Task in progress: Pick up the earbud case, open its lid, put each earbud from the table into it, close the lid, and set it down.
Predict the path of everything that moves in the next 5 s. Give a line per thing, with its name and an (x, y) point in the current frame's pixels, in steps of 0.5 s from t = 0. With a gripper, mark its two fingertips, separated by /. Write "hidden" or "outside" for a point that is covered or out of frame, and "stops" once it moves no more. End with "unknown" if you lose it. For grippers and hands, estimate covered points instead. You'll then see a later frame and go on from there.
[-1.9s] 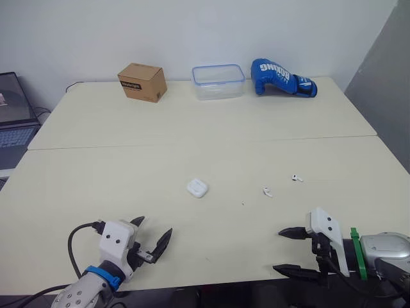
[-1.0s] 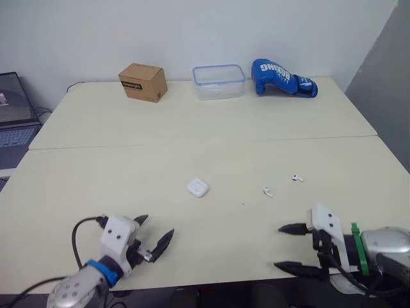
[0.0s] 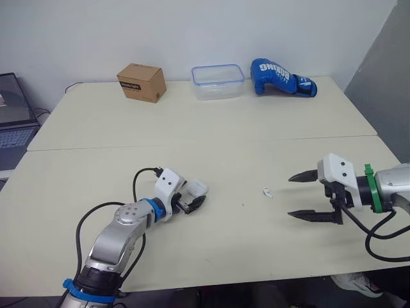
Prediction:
white earbud case: (197, 189) (198, 189) (199, 190) (209, 168) (219, 147) (235, 151) (243, 150) (244, 148) (243, 148) (248, 156) (251, 167)
left gripper: (188, 182)/(206, 196) (190, 183)/(207, 196) (192, 184)/(208, 196) (205, 158)/(216, 178) (218, 133)/(224, 160) (237, 137)/(240, 165) (245, 135)/(246, 165) (246, 133)/(246, 163) (245, 133)/(246, 164) (223, 134)/(229, 167) (215, 143)/(222, 173)
right gripper: (288, 180)/(287, 213) (290, 176)/(289, 209) (291, 173)/(290, 205) (271, 168)/(268, 190) (251, 163)/(245, 175) (240, 153)/(236, 163) (236, 150)/(231, 158) (236, 150)/(232, 157) (236, 150)/(232, 157) (243, 157)/(238, 167) (249, 165)/(245, 178)

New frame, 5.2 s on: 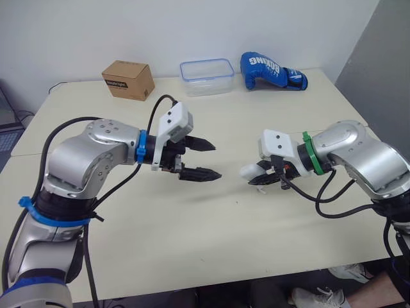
white earbud case: (252, 173) (245, 170) (238, 168) (235, 165) (234, 163) (225, 159) (215, 154) (214, 149) stops
left gripper: (216, 149)/(222, 176) (224, 154)/(229, 177) (231, 158)/(235, 176) (232, 158)/(236, 173) (231, 158)/(235, 170) (221, 154)/(226, 166) (212, 150)/(217, 161) (210, 146)/(216, 156) stops
right gripper: (251, 167)/(248, 183) (245, 164)/(241, 179) (239, 161)/(235, 176) (238, 160)/(234, 175) (238, 157)/(234, 173) (237, 148)/(233, 166) (237, 139)/(231, 158) (230, 136)/(225, 155) (225, 136)/(218, 154) (223, 131)/(215, 148) (231, 126)/(224, 144)

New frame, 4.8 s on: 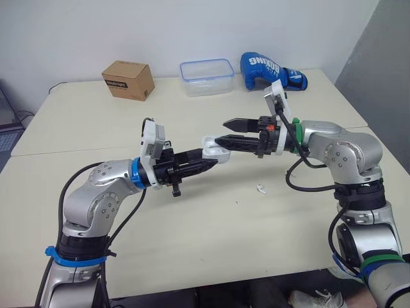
white earbud case: (216, 150) (210, 144) (211, 147) (212, 150) stops
right gripper: (223, 124)/(214, 141) (244, 129)/(239, 149) (253, 155)/(250, 175) (258, 174)/(257, 194) (258, 179)/(257, 197) (258, 179)/(256, 195) (258, 182)/(257, 193) (260, 185)/(259, 193) (264, 187)/(264, 199) (268, 189)/(270, 205) (270, 190)/(272, 207)

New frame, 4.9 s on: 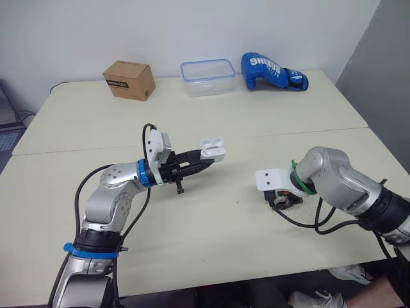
white earbud case: (213, 150) (213, 150) (213, 150) (212, 150) (212, 151) (212, 147) (213, 137) (220, 130) (226, 125) (229, 119) (231, 114)
white earbud: hidden hidden hidden hidden hidden (254, 164) (248, 136) (232, 115) (224, 113) stops
left gripper: (209, 151)/(215, 160) (209, 150)/(215, 160) (209, 150)/(215, 160) (209, 150)/(214, 160) (209, 151)/(214, 161) (208, 147)/(214, 157) (210, 137)/(216, 147) (218, 130)/(224, 139) (223, 125)/(229, 134) (226, 120)/(232, 129) (228, 116)/(234, 126)
right gripper: (270, 191)/(272, 208) (269, 188)/(271, 205) (270, 187)/(272, 204) (272, 190)/(273, 204) (272, 194)/(272, 203) (261, 176)/(259, 181) (248, 134)/(243, 138) (232, 112)/(226, 117) (223, 110)/(217, 115) (222, 110)/(217, 114) (228, 108)/(220, 112)

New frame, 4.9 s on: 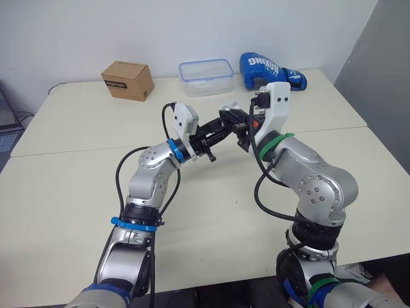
white earbud case: (231, 114) (229, 115) (227, 116) (218, 133) (214, 144) stops
white earbud: (227, 111) (224, 115) (222, 118) (213, 134) (209, 145) (208, 149) stops
left gripper: (229, 116)/(234, 126) (226, 117)/(232, 126) (223, 117)/(230, 126) (214, 133)/(221, 144) (211, 144)/(216, 155) (210, 148)/(216, 158) stops
right gripper: (225, 108)/(218, 111) (236, 110)/(226, 118) (246, 111)/(234, 125) (266, 139)/(262, 156) (280, 158)/(281, 175) (285, 163)/(287, 180) (285, 167)/(286, 179) (286, 169)/(286, 177) (284, 176)/(284, 182) (281, 186)/(280, 193) (279, 184)/(281, 201)

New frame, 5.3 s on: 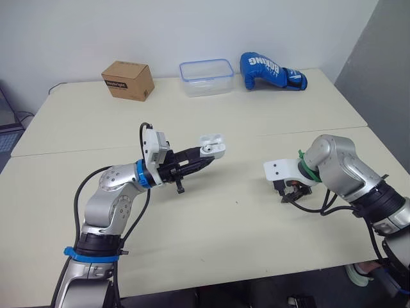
white earbud case: (213, 147) (213, 146) (213, 146) (212, 142) (211, 137) (215, 133) (217, 131) (218, 131) (218, 130) (216, 130) (216, 135)
white earbud: (207, 148) (208, 148) (208, 148) (207, 144) (206, 138) (210, 135) (214, 133) (214, 131) (214, 131) (212, 131) (211, 136)
white earbud: hidden hidden hidden (263, 165) (248, 133) (231, 122) (224, 120) (223, 121) (223, 125) (222, 128) (222, 134)
left gripper: (209, 147)/(215, 157) (209, 146)/(215, 157) (209, 146)/(215, 157) (209, 143)/(215, 153) (209, 137)/(215, 146) (212, 134)/(219, 143) (216, 131)/(222, 140) (216, 131)/(223, 139) (216, 130)/(222, 139) (214, 131)/(221, 139) (213, 135)/(218, 145)
right gripper: (279, 185)/(281, 202) (280, 187)/(281, 199) (281, 189)/(281, 194) (264, 162)/(259, 167) (248, 129)/(243, 133) (231, 118)/(225, 123) (224, 116)/(218, 121) (226, 115)/(217, 122) (232, 113)/(217, 125) (245, 106)/(219, 126) (251, 98)/(229, 119)

